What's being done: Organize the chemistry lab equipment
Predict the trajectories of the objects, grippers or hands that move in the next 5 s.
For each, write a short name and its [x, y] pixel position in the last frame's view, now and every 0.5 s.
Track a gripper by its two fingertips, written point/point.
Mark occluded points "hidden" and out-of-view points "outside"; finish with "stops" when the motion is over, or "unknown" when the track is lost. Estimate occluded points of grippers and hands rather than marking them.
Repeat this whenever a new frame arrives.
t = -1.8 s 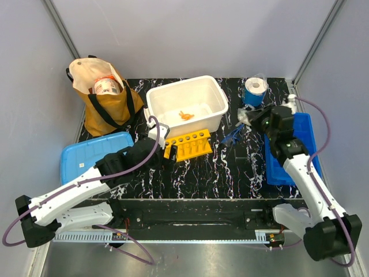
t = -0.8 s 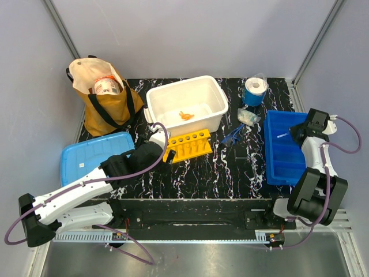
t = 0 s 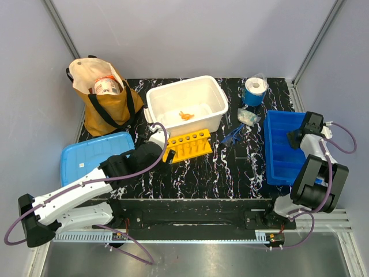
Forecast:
small clear tube: [243, 158] [243, 158] [243, 158] [243, 158] [243, 158] [243, 159] [246, 151] [272, 135] [290, 129] [288, 134] [287, 139]
robot's left gripper: [148, 152]/[167, 161] [142, 149]/[163, 157] [133, 147]/[154, 152] [133, 147]/[155, 152] [133, 147]/[155, 152] [133, 147]/[155, 153] [133, 147]/[155, 153] [134, 147]/[156, 153] [141, 148]/[162, 156] [143, 149]/[163, 157] [141, 146]/[162, 154]
robot's right gripper: [289, 138]/[291, 142] [282, 122]/[286, 127] [247, 134]/[253, 137] [232, 150]/[237, 151] [234, 152]/[238, 153] [235, 152]/[235, 152] [236, 146]/[236, 146] [267, 121]/[267, 122] [282, 121]/[282, 121] [277, 134]/[277, 134] [277, 138]/[279, 137]

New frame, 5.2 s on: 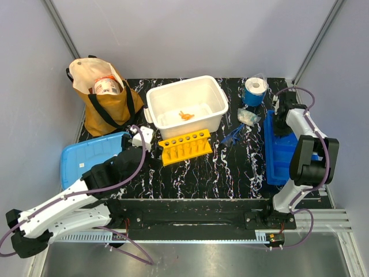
clear plastic pipette: [227, 117] [227, 117] [227, 117] [227, 117] [227, 117] [227, 117] [227, 116] [230, 105] [247, 103] [269, 128] [289, 150]
robot's left gripper: [138, 145]/[159, 153] [132, 144]/[154, 150] [124, 143]/[146, 147] [119, 143]/[141, 146] [116, 143]/[139, 145] [116, 143]/[138, 144] [116, 143]/[138, 145] [116, 143]/[138, 145] [118, 143]/[140, 146] [120, 143]/[142, 146] [121, 143]/[143, 147]
robot's right gripper: [277, 137]/[280, 137] [266, 107]/[270, 108] [238, 102]/[242, 103] [230, 96]/[235, 97] [222, 102]/[227, 103] [225, 106]/[229, 106] [226, 107]/[228, 108] [230, 99]/[230, 99] [254, 93]/[254, 93] [309, 122]/[309, 122] [303, 148]/[303, 148]

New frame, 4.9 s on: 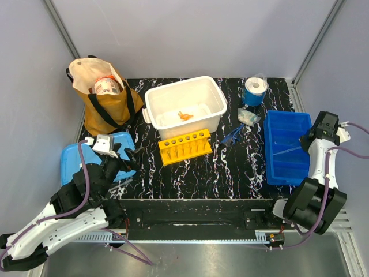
robot's left gripper: [121, 143]/[143, 147] [121, 143]/[143, 147] [121, 143]/[143, 147] [123, 143]/[145, 147] [122, 144]/[144, 143] [113, 160]/[120, 150] [116, 185]/[118, 174] [120, 188]/[120, 180] [120, 189]/[119, 183] stops
robot's right gripper: [304, 147]/[304, 147] [302, 152]/[302, 152] [306, 154]/[306, 155] [304, 148]/[306, 153] [282, 120]/[285, 123] [258, 126]/[262, 128] [256, 129]/[260, 131] stops

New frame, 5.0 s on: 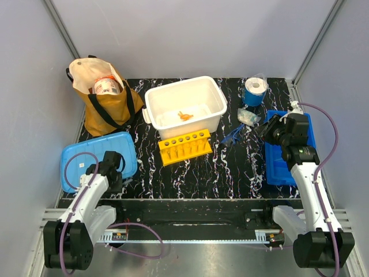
clear plastic pipette: [116, 187] [116, 187] [116, 187] [115, 184] [114, 180] [130, 156] [148, 148] stops
robot's left gripper: [118, 189]/[118, 183] [118, 189]/[118, 184] [118, 189]/[118, 183] [119, 188]/[119, 188] [119, 177]/[119, 177] [131, 156]/[131, 156] [149, 150]/[149, 150] stops
robot's right gripper: [256, 129]/[260, 131] [256, 129]/[260, 131] [256, 129]/[260, 131] [256, 129]/[260, 131] [249, 127]/[254, 129] [221, 131]/[227, 132] [176, 150]/[183, 144] [157, 161]/[162, 149] [153, 148]/[155, 144] [151, 150]/[156, 142] [151, 152]/[153, 150]

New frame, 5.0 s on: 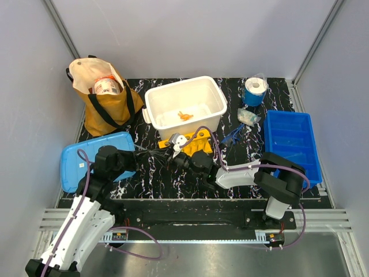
clear plastic pipette: [147, 149] [166, 130] [217, 114] [202, 141] [210, 143] [224, 138] [230, 140] [245, 135] [279, 138] [284, 147] [287, 154]
robot's left gripper: [148, 151]/[148, 151] [148, 157]/[150, 145] [161, 134]/[170, 134] [187, 142]/[190, 155] [198, 153]/[198, 153] [220, 142]/[220, 142] [230, 144]/[230, 144] [218, 136]/[228, 152] [179, 136]/[192, 155] [170, 146]/[183, 164] [168, 143]/[182, 161]
robot's right gripper: [152, 152]/[153, 150] [168, 128]/[168, 128] [225, 113]/[225, 113] [211, 136]/[211, 136] [210, 141]/[210, 141] [235, 126]/[247, 126] [231, 131]/[236, 133] [249, 124]/[249, 124] [288, 133]/[288, 133] [299, 147]/[299, 147] [293, 152]/[293, 155]

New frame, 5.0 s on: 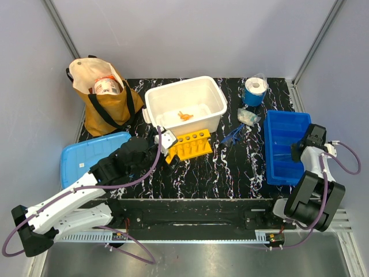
glass test tube: [254, 163] [254, 163] [254, 163] [254, 163] [254, 163] [254, 163] [248, 157] [241, 149] [221, 137] [195, 140] [190, 143]
robot's left gripper: [167, 143]/[181, 161] [165, 142]/[180, 159] [151, 137]/[170, 149] [133, 133]/[154, 143] [130, 132]/[152, 141] stops
robot's right gripper: [293, 151]/[293, 155] [299, 138]/[302, 145] [270, 127]/[278, 131] [251, 151]/[259, 153] [251, 161]/[256, 161] [251, 164]/[256, 165] [251, 165]/[254, 165] [251, 159]/[252, 159] [221, 130]/[222, 130] [190, 129]/[191, 128] [185, 131]/[186, 130]

